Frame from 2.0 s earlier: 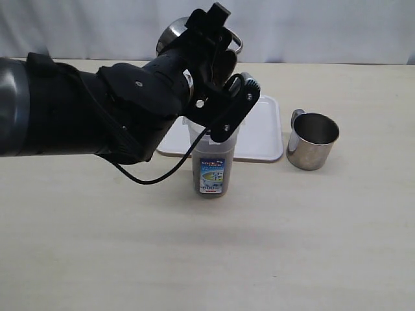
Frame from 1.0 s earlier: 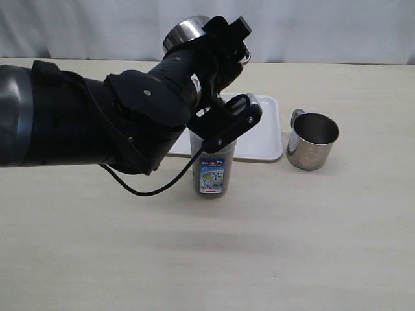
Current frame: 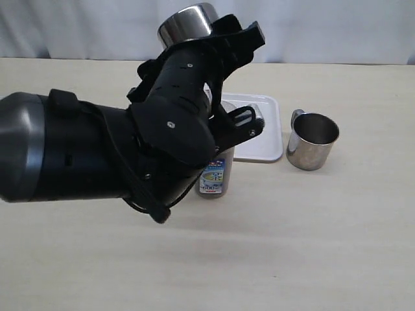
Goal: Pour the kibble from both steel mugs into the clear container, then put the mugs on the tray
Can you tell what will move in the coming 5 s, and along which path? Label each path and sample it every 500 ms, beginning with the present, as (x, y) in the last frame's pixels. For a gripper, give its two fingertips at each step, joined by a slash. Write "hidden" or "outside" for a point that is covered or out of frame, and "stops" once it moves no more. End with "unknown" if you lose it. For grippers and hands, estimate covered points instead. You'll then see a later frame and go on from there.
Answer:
steel mug: (195, 36) (206, 49) (211, 64) (193, 57) (164, 35) (145, 25) (168, 62) (186, 92) (193, 110) (192, 110) (189, 110)
robot's left gripper: (221, 34)/(182, 57) (220, 45)/(180, 65) (239, 57)/(196, 75) (228, 52)/(190, 78) outside/(171, 51) (144, 11)/(170, 35) (179, 63)/(195, 81) (194, 89)/(209, 105) (197, 105)/(213, 122) (188, 101)/(204, 121) (174, 102)/(188, 117)

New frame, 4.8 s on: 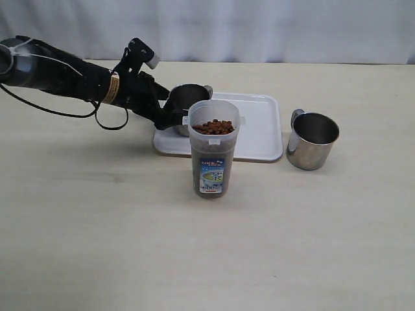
robot's left gripper: (174, 100)/(190, 117) (156, 77)/(170, 88) outside outside outside outside outside outside outside stops

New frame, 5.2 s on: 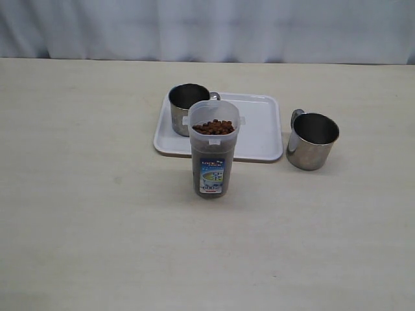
steel mug: (312, 141) (312, 141) (312, 141) (312, 141) (312, 141) (312, 141) (308, 139) (291, 133) (273, 126) (266, 129) (262, 130)
robot's right gripper: outside outside outside outside (323, 149)/(362, 139) (300, 138)/(333, 129) (292, 142)/(318, 131) (279, 114)/(305, 97) (257, 131)/(277, 115) (247, 132)/(269, 113) (252, 106)/(278, 89)

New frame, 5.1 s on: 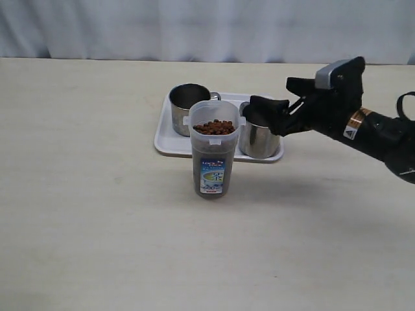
robot's right gripper: (256, 97)/(284, 83) outside outside outside outside outside outside outside outside outside outside

